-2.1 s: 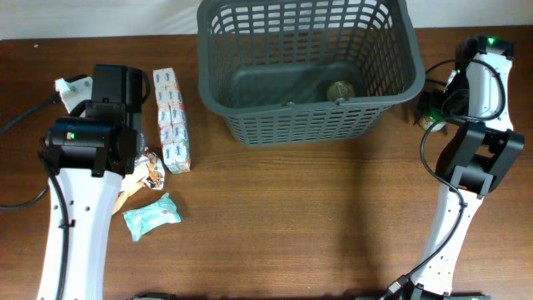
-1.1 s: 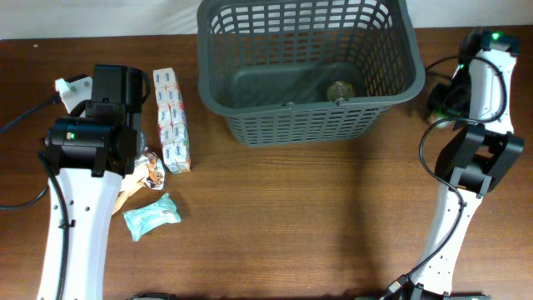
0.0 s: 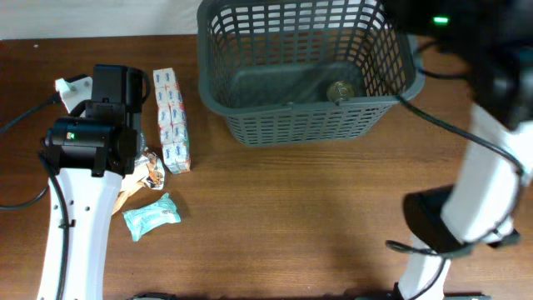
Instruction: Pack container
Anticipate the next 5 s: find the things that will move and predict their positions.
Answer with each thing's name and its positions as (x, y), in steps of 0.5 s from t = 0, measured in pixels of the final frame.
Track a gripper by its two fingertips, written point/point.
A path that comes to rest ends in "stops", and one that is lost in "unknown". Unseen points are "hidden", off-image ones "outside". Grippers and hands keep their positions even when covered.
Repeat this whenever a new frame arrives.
robot's left gripper: (59, 152)/(111, 129) (59, 152)/(111, 129) (59, 152)/(111, 129) (59, 152)/(111, 129) (59, 152)/(111, 129) (59, 152)/(111, 129) (59, 152)/(112, 129) (89, 149)/(139, 127) (104, 141)/(151, 120) (109, 123)/(156, 109) (139, 126)/(179, 119)
robot's right gripper: outside (317, 42)/(343, 44) (313, 74)/(337, 75) (317, 89)/(340, 90) (314, 87)/(351, 88) (314, 42)/(356, 44) outside outside (506, 118)/outside stops

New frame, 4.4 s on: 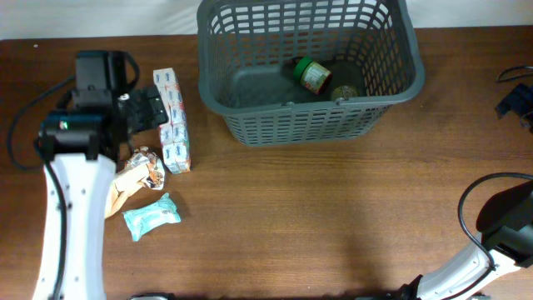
long white tissue multipack: (172, 121) (172, 121) (172, 121) (172, 121) (171, 120) (146, 89) (105, 37) (171, 16) (250, 20) (268, 38) (272, 51)
robot's left gripper: (105, 120)/(154, 106) (137, 127)/(177, 120) (150, 131)/(188, 127) (162, 137)/(198, 133) (175, 141)/(185, 140) (158, 108)/(167, 107) (87, 35)/(99, 31) outside (248, 7)/(260, 8) (265, 38)/(276, 40) (272, 54)/(281, 57)

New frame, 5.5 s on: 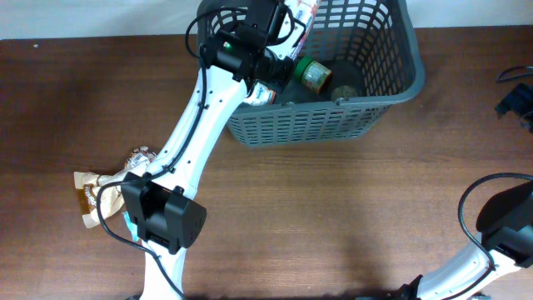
long white tissue multipack: (283, 51) (288, 53) (287, 64) (286, 74) (285, 80) stops
robot's left gripper: (276, 67)/(284, 72) (277, 75)/(285, 81) (271, 69)/(293, 86) (236, 38)/(267, 53) (127, 38)/(173, 30) (72, 102)/(95, 57) (107, 138)/(110, 94) (128, 175)/(124, 141) (120, 183)/(117, 149) (130, 192)/(125, 159) (133, 195)/(129, 161)

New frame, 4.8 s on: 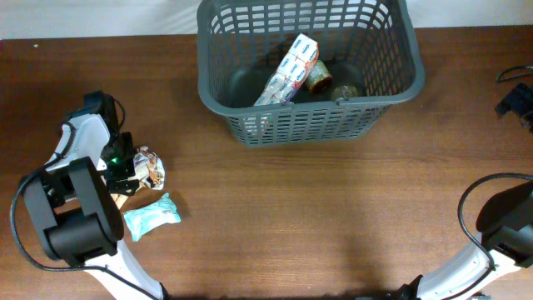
green-lidded jar: (316, 74) (316, 74) (316, 74) (316, 74) (316, 74) (316, 74) (321, 76) (329, 77) stops
long white tissue multipack: (285, 80) (285, 80) (285, 80) (285, 80) (285, 80) (285, 80) (290, 83) (297, 86) stops
tan and brown snack bag: (118, 185) (120, 183) (123, 168) (131, 46) (184, 26) (246, 38) (267, 63) (261, 88) stops
robot's left gripper: (132, 192)/(128, 159) (134, 194)/(130, 162) (138, 170)/(138, 170) outside outside (269, 21)/(269, 21) (251, 20)/(291, 31) (235, 4)/(282, 16) (166, 29)/(222, 25) (109, 134)/(120, 80) (140, 183)/(128, 145)

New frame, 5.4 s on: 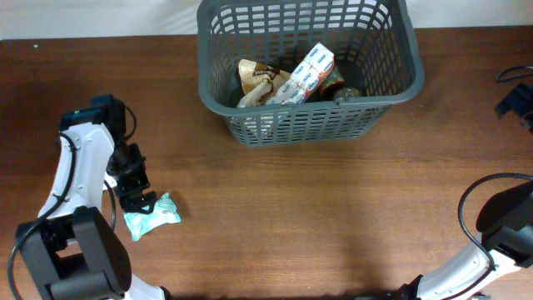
teal wipes packet: (152, 217) (152, 217) (152, 217) (152, 217) (152, 217) (152, 217) (152, 217) (153, 213) (105, 113) (69, 38) hidden
robot's left gripper: (150, 210)/(139, 176) (150, 214)/(145, 179) (159, 213)/(159, 176) (153, 223)/(153, 183) (143, 239)/(138, 201) (144, 231)/(139, 193) (152, 226)/(146, 189) (153, 217)/(153, 213) (136, 178)/(136, 176) outside outside

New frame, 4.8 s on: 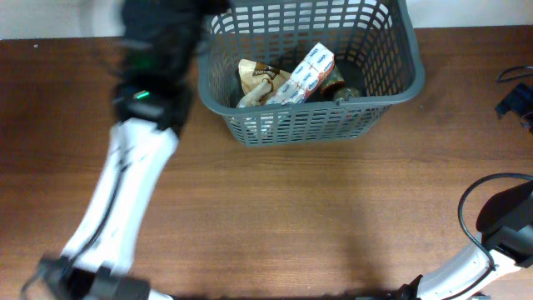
teal wipes packet: hidden (263, 15) (262, 33) (260, 52) (259, 62) stops
robot's left gripper: outside (262, 7)/(263, 6) (260, 30)/(266, 29) (237, 21)/(274, 15) (137, 31)/(186, 13) (94, 130)/(149, 110) (80, 246)/(141, 230) outside/(132, 295) (74, 276)/(140, 270) (78, 232)/(147, 236) (88, 223)/(155, 225)

